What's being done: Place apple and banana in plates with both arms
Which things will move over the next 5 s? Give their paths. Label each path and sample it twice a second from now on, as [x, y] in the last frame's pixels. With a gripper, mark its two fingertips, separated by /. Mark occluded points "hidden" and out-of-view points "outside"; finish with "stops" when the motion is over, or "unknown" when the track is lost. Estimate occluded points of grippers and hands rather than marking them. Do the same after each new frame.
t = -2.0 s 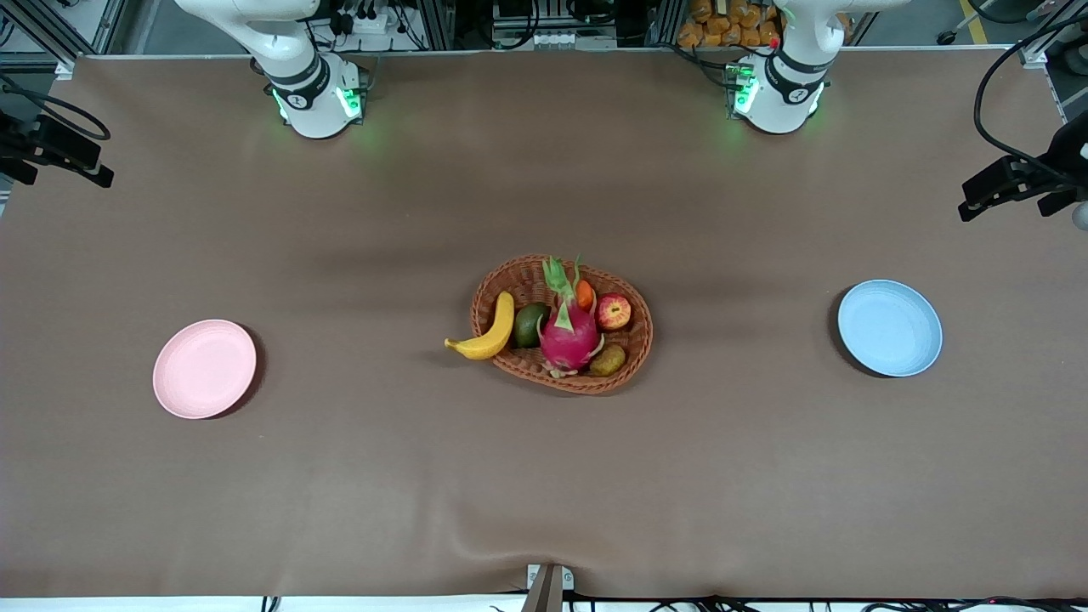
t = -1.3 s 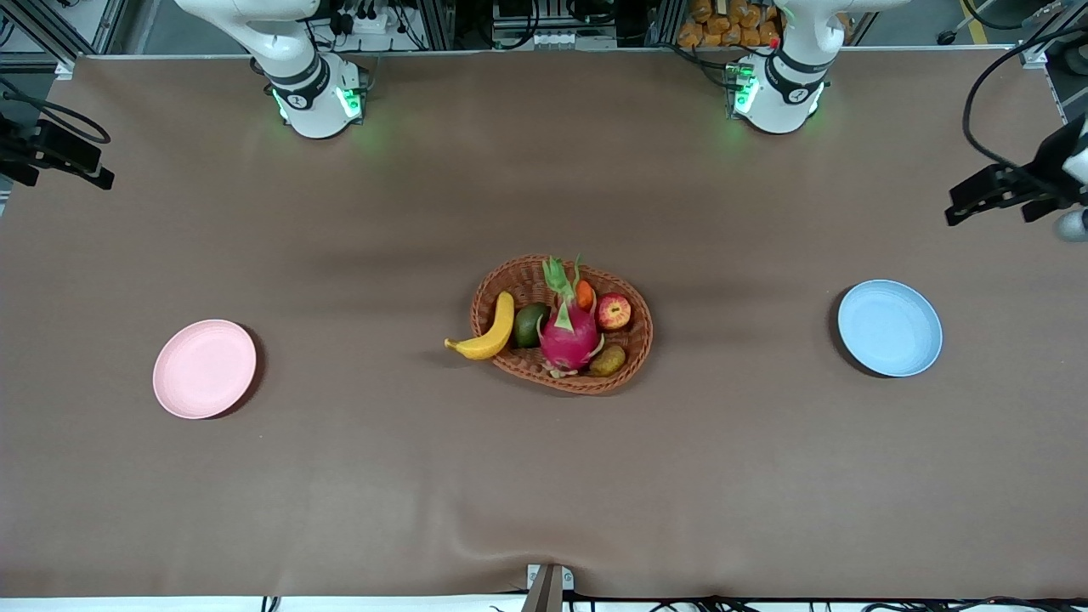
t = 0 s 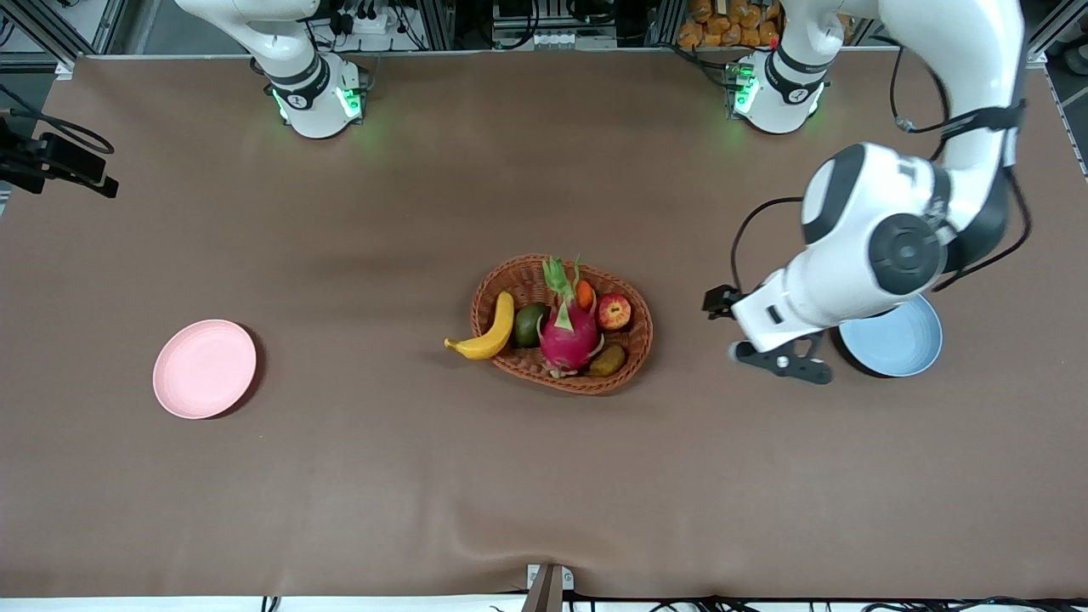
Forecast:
red apple: [614, 311] [614, 311] [614, 311] [614, 311] [614, 311] [614, 311] [614, 311] hidden hidden hidden [859, 325]
robot's left gripper: [713, 314]/[767, 329] [652, 308]/[700, 329] [626, 304]/[669, 331] [612, 297]/[652, 324] [604, 294]/[642, 321] [598, 294]/[635, 320] [597, 298]/[629, 321] [599, 287]/[628, 308] [612, 251]/[643, 273] [707, 296]/[744, 309] [817, 317]/[855, 322]
robot's right gripper: [45, 187]/[114, 191] [51, 195]/[119, 198] [60, 212]/[126, 216] [100, 257]/[163, 258] [175, 305]/[230, 304] [222, 314]/[277, 316] [229, 314]/[284, 317] [258, 316]/[311, 325] [321, 333]/[370, 351] [365, 334]/[411, 358] [430, 331]/[472, 356]

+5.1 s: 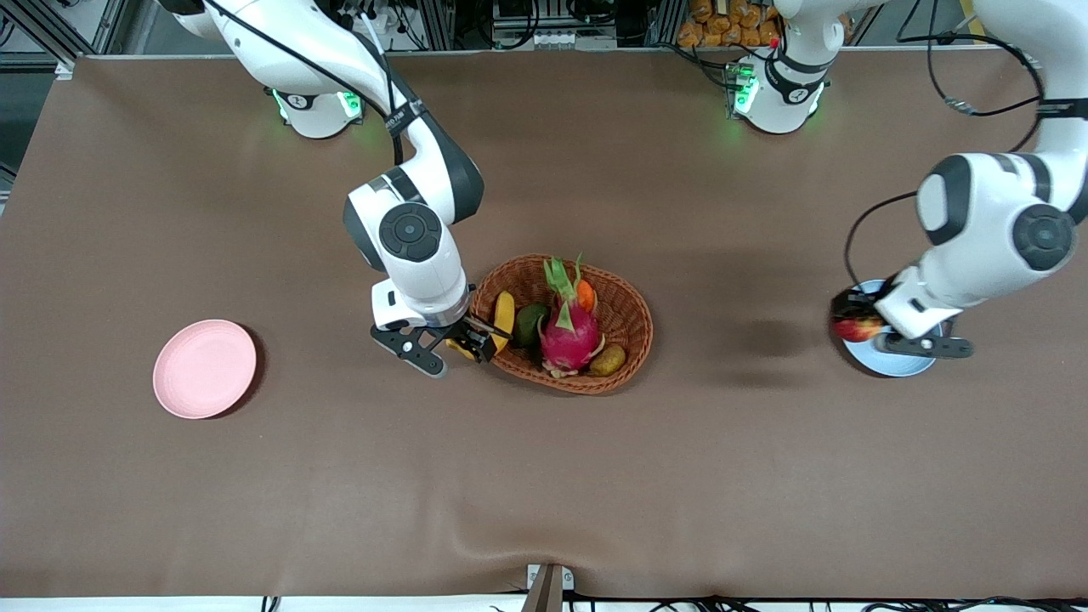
red apple: [859, 325] [876, 324] [893, 323] [893, 321] [890, 312] stops
yellow banana: [488, 332] [488, 332] [488, 332] [488, 332] [488, 332] [487, 333] [479, 337] [430, 341] [333, 337] [276, 342] [235, 349]
robot's left gripper: [837, 318]/[875, 321] [882, 316]/[917, 321] [881, 319]/[914, 324] [879, 318]/[919, 324] [885, 322]/[929, 329] [910, 328]/[958, 338] [916, 329]/[966, 340] [935, 318]/[993, 328] [953, 317]/[1011, 316] [975, 270]/[1036, 262] [984, 229]/[1048, 220]
robot's right gripper: [435, 332]/[477, 357] [450, 334]/[489, 358] [459, 334]/[498, 358] [460, 339]/[499, 362] [464, 343]/[498, 361] [476, 351]/[494, 361] [467, 360]/[485, 369] [430, 362]/[449, 373] [326, 366]/[347, 374] [229, 364]/[251, 369] [173, 366]/[194, 368]

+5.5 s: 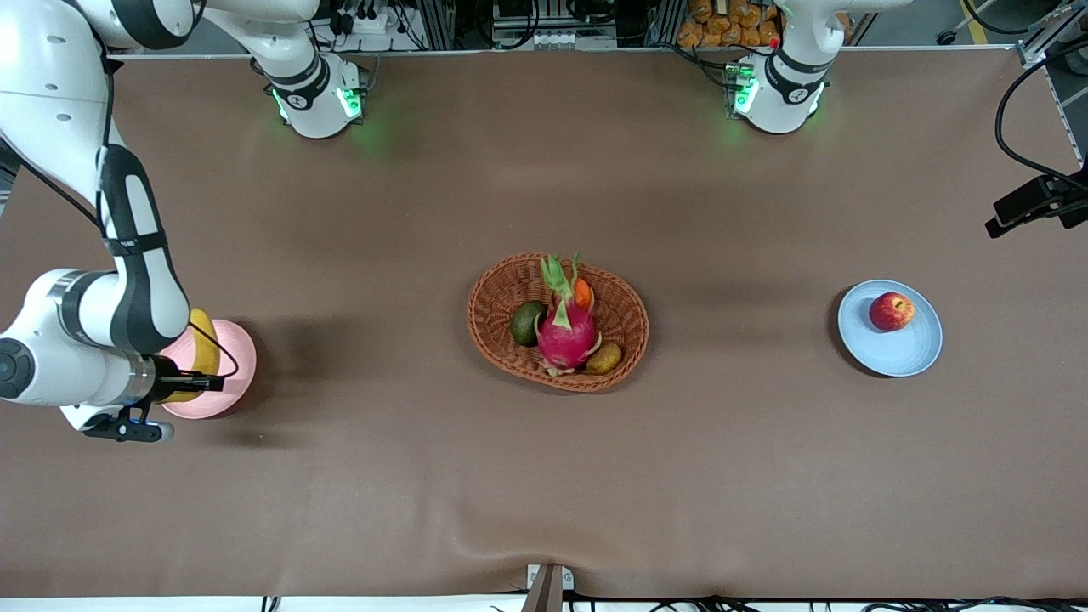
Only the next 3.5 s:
yellow banana: [197, 355] [210, 356] [218, 357] stops
robot's left gripper: [993, 232]/[1060, 222] [974, 231]/[1035, 220] stops
robot's right gripper: [196, 381]/[215, 383] [182, 382]/[224, 386] [151, 378]/[201, 381] [135, 325]/[193, 320] [75, 257]/[140, 254] [33, 207]/[102, 210] stops

